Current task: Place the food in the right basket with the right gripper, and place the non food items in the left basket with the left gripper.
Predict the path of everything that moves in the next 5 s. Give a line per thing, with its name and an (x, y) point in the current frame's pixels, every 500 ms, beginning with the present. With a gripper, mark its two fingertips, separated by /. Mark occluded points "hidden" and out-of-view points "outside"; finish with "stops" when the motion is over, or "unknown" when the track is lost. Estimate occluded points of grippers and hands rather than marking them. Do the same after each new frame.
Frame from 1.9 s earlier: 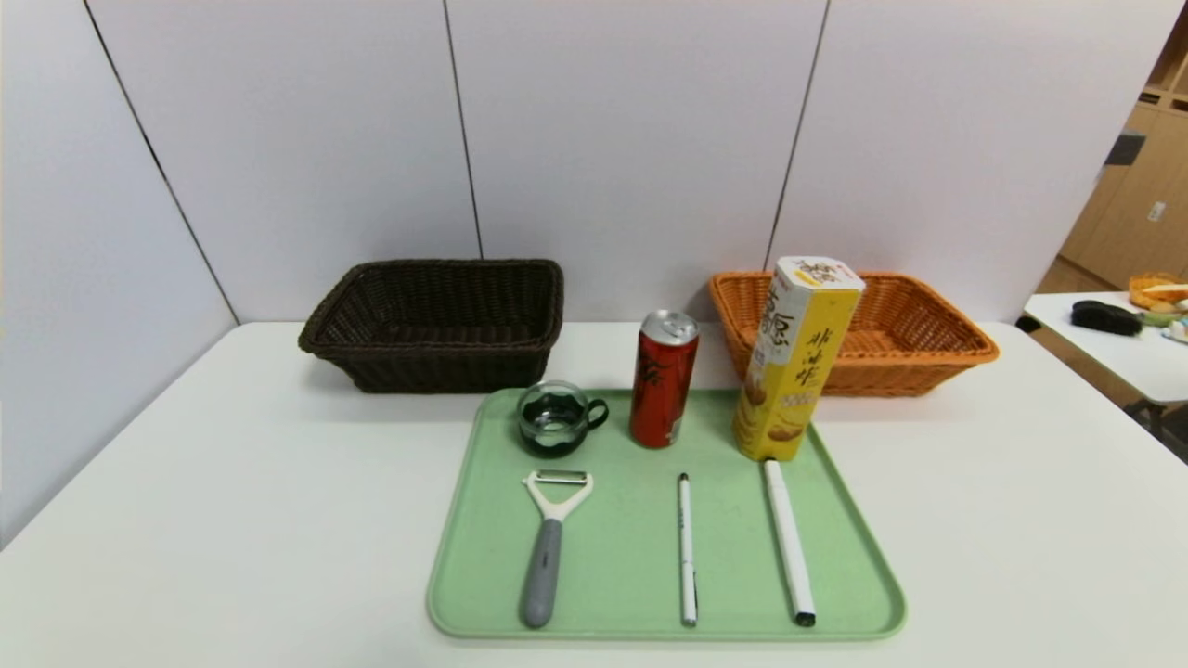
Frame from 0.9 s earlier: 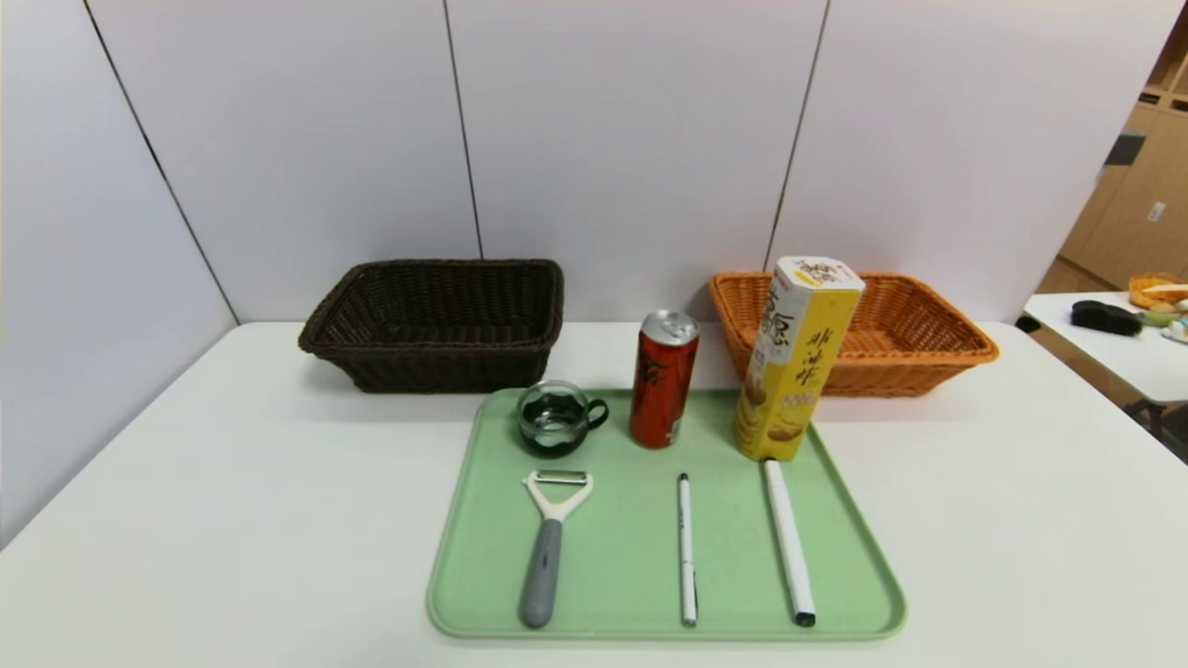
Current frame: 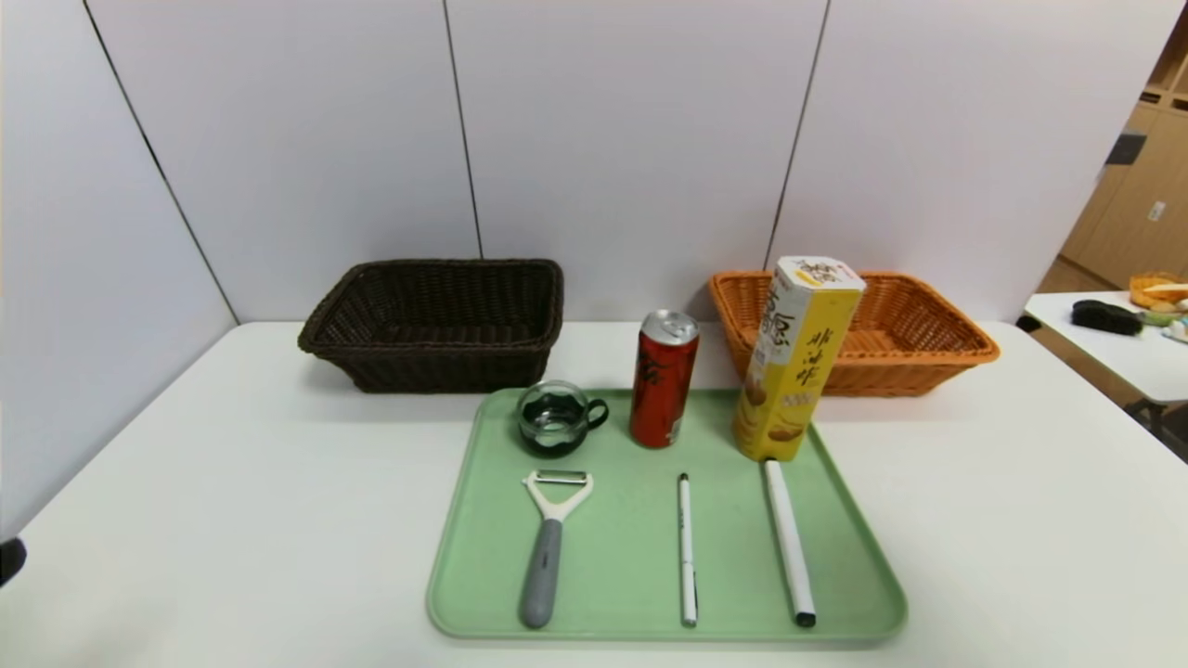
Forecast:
yellow chip box: (796, 358) (796, 358) (796, 358) (796, 358) (796, 358) (796, 358) (796, 358) (796, 358) (796, 358) (796, 358) (822, 310)
robot's left gripper: outside outside/(68, 450) outside/(102, 424) outside/(113, 429) outside/(117, 435) outside/(115, 442) outside/(116, 442) outside/(121, 451) outside/(122, 456) outside/(124, 463) outside/(129, 469)
robot's right gripper: outside (917, 316)/(1041, 348) (810, 454)/(928, 443) (773, 438)/(880, 411) (788, 402)/(896, 386) (771, 375)/(876, 365) (761, 367)/(862, 360) (753, 355)/(850, 351) (757, 351)/(852, 349) (767, 351)/(823, 350) (779, 339)/(826, 339)

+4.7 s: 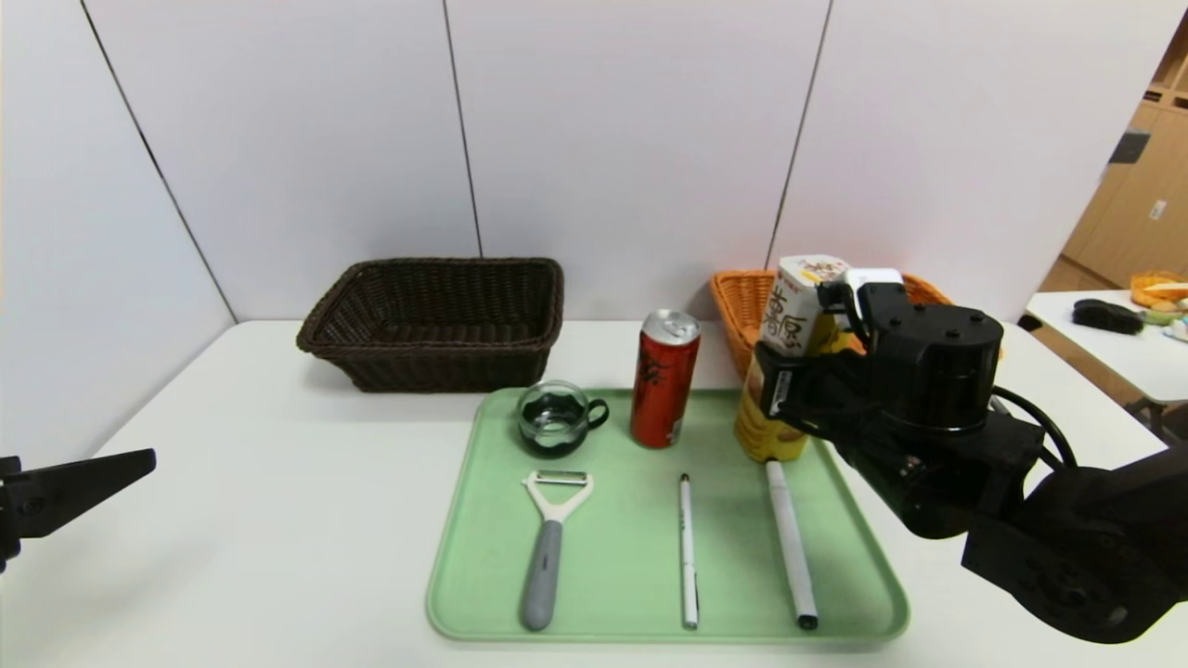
yellow chip box: (796, 358) (834, 287) (870, 224) (897, 219) (923, 214) (925, 232) (908, 261) (902, 269) stops
robot's left gripper: outside/(125, 465) outside/(129, 470) outside/(131, 471) outside/(122, 470) outside/(125, 480) outside/(127, 480) (0, 494)/(130, 485) outside/(130, 489) outside/(126, 489) outside/(116, 506) outside/(119, 523)
robot's right gripper: (772, 352)/(818, 351) (787, 323)/(835, 323) (840, 195)/(897, 199) (897, 138)/(950, 143) (936, 186)/(984, 191) (914, 223)/(956, 229) (891, 247)/(947, 254) (911, 188)/(993, 192) (895, 109)/(999, 118) (744, 346)/(851, 340) (695, 443)/(795, 419)

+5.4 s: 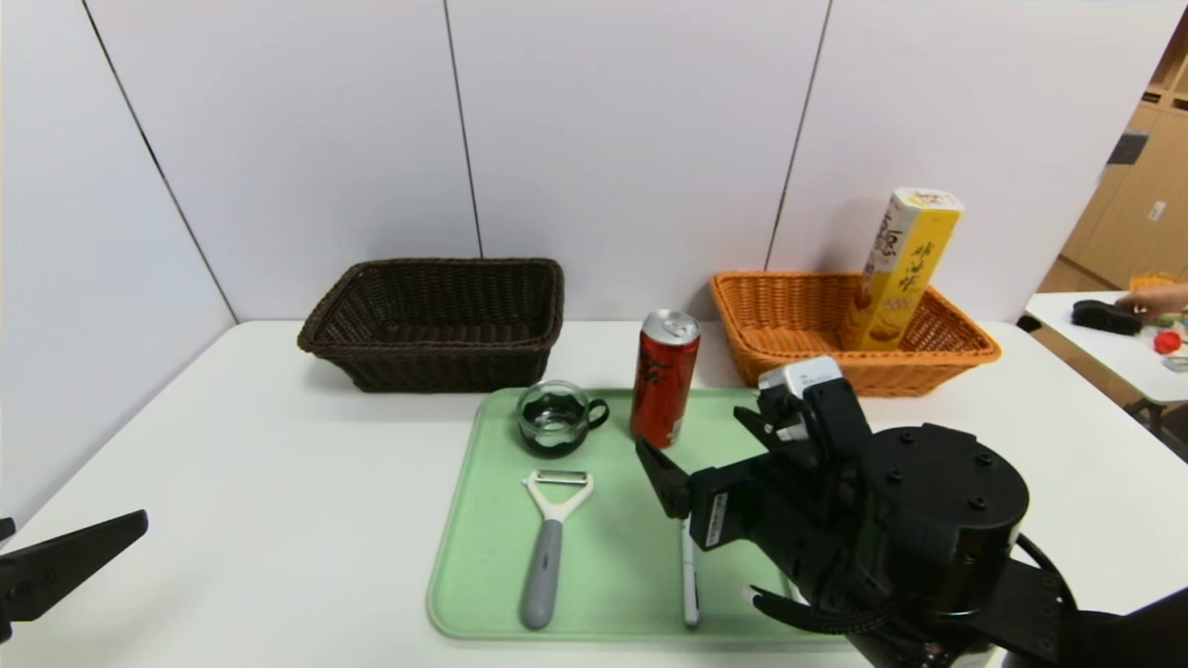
red soda can: (663, 379) (663, 379) (663, 379) (663, 379) (663, 379) (661, 374) (719, 253) (759, 229) (786, 251) (811, 271) (804, 276)
robot's left gripper: outside/(119, 529) outside/(119, 530) outside/(121, 540) outside/(114, 551) outside/(108, 559) outside/(108, 560) outside/(116, 572) outside/(120, 558) (5, 531)/(134, 522) (15, 528)/(145, 518) (24, 523)/(153, 513)
robot's right gripper: (652, 446)/(744, 419) (644, 408)/(730, 387) (628, 399)/(710, 380) (619, 375)/(699, 358) (633, 371)/(684, 361) (635, 368)/(678, 359) (668, 252)/(718, 248) (810, 180)/(856, 185) (814, 230)/(856, 236) (794, 258)/(832, 262) (787, 261)/(825, 262)

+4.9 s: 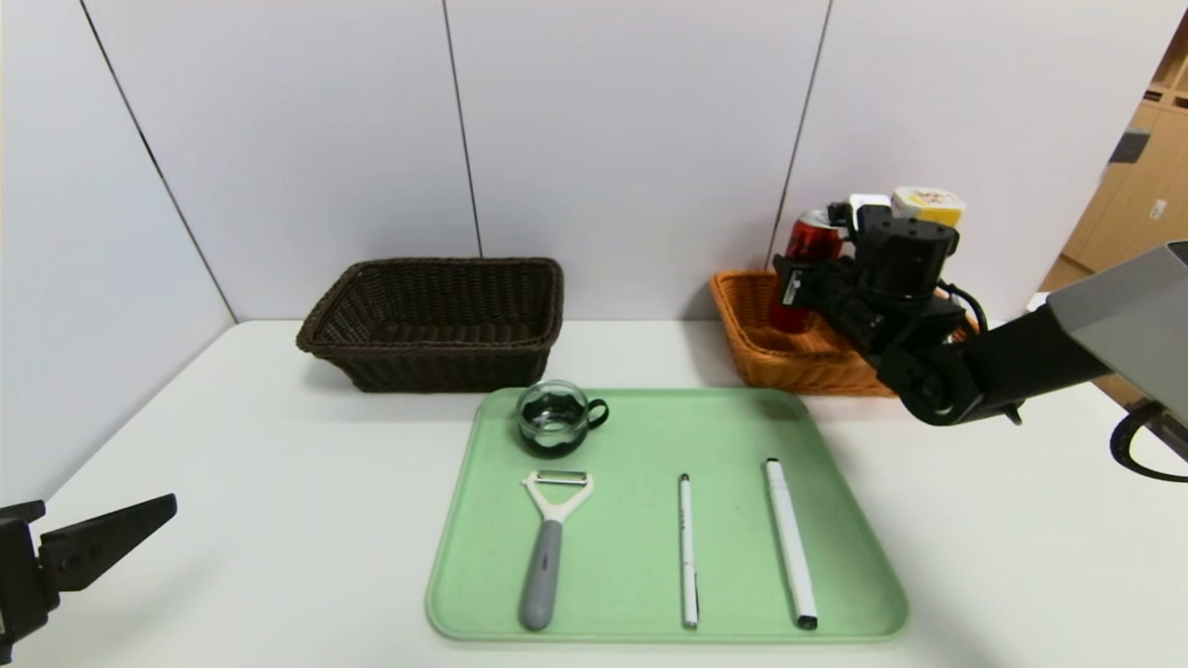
red soda can: (806, 273) (797, 295) stops
robot's left gripper: (23, 523)/(152, 512) (25, 524)/(155, 513) (27, 522)/(156, 511) (34, 434)/(160, 400) (52, 408)/(178, 369) (75, 433)/(200, 400) (114, 443)/(235, 421) (168, 426)/(282, 413) stops
robot's right gripper: (788, 259)/(827, 260) (776, 264)/(832, 265) (789, 223)/(862, 223) (810, 225)/(898, 238) (809, 458)/(929, 476) (760, 505)/(884, 517) (741, 525)/(857, 541) (742, 533)/(854, 549) (737, 531)/(845, 547) (765, 539)/(821, 548) (787, 535)/(795, 536)

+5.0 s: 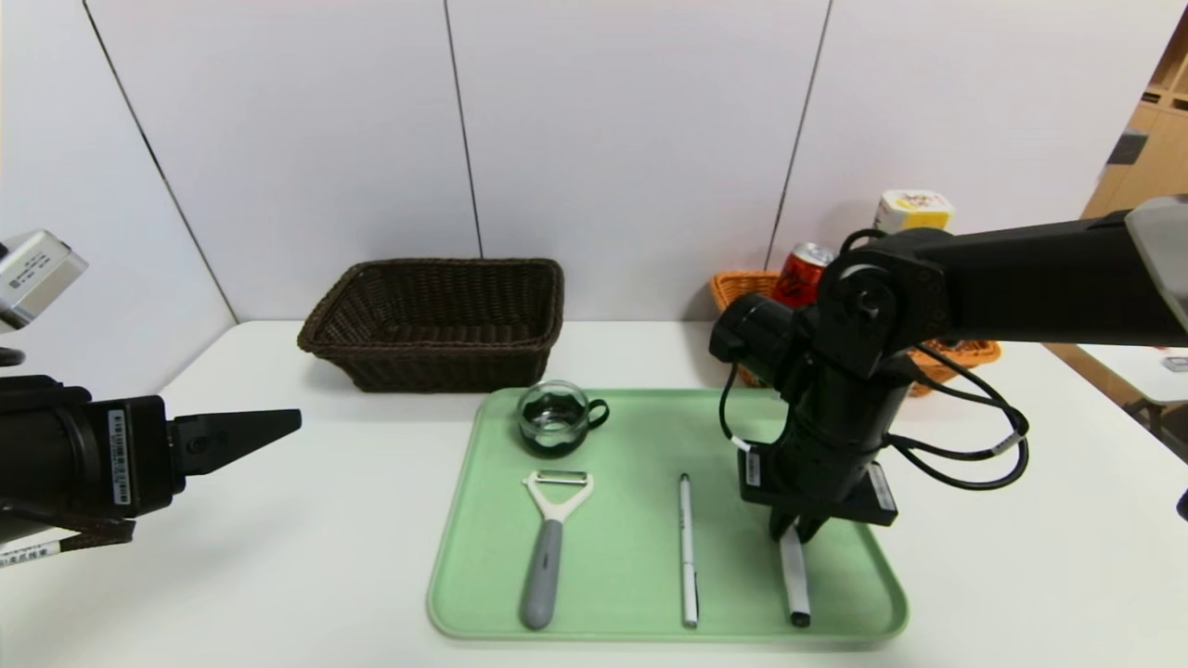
thick white marker: (789, 540) (686, 351) (583, 161) (529, 178) (519, 255) (524, 314) (535, 330) (535, 330) (535, 330) (535, 330) hidden
robot's left gripper: (167, 434)/(282, 422) (164, 437)/(279, 425) (152, 435)/(271, 421) (146, 453)/(266, 439) (134, 486)/(255, 475) (124, 490)/(247, 479) (119, 422)/(244, 406) (206, 351)/(331, 326) (360, 417)/(485, 404) (468, 440)/(569, 420) (471, 424)/(564, 408)
robot's right gripper: (787, 535)/(795, 536) (685, 362)/(692, 364) (583, 174)/(591, 175) (521, 187)/(527, 187) (512, 253)/(518, 252) (489, 254)/(539, 247) (507, 163)/(587, 163) (664, 288)/(767, 297) (852, 465)/(987, 465) (971, 539)/(1116, 538) (984, 557)/(1125, 551)

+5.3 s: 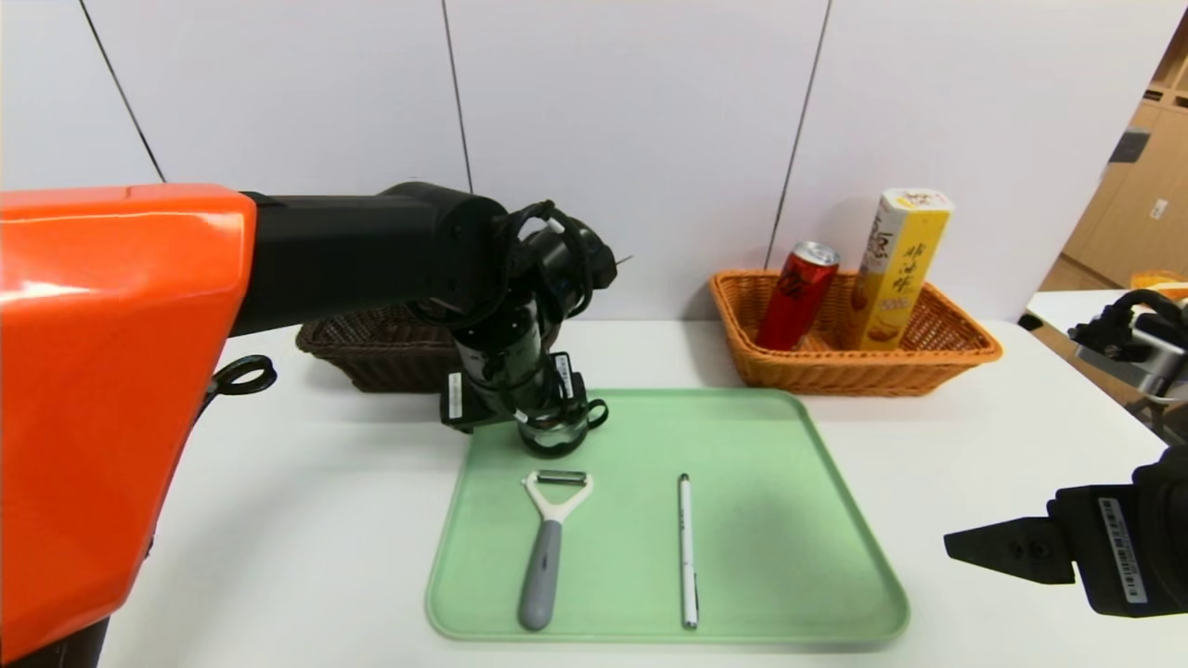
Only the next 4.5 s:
glass cup with black handle: (557, 419) (557, 419) (560, 424) (585, 410) (604, 270) (559, 171) (460, 231) (400, 296) (431, 332) (463, 338)
robot's left gripper: (475, 425)/(565, 410) (478, 427)/(564, 412) (505, 425)/(534, 419) (530, 427)/(534, 426) (609, 325)/(613, 322) (454, 147)/(458, 143) (359, 264)/(362, 262) (364, 285)/(368, 284) (352, 294)/(393, 286) (371, 246)/(447, 231)
robot's right gripper: (975, 556)/(1113, 548) (975, 557)/(1113, 549) (978, 558)/(1116, 550) (988, 559)/(1126, 550) (997, 572)/(1134, 561) (1001, 576)/(1138, 565) (1007, 582)/(1143, 570) (1012, 588)/(1148, 575) stops

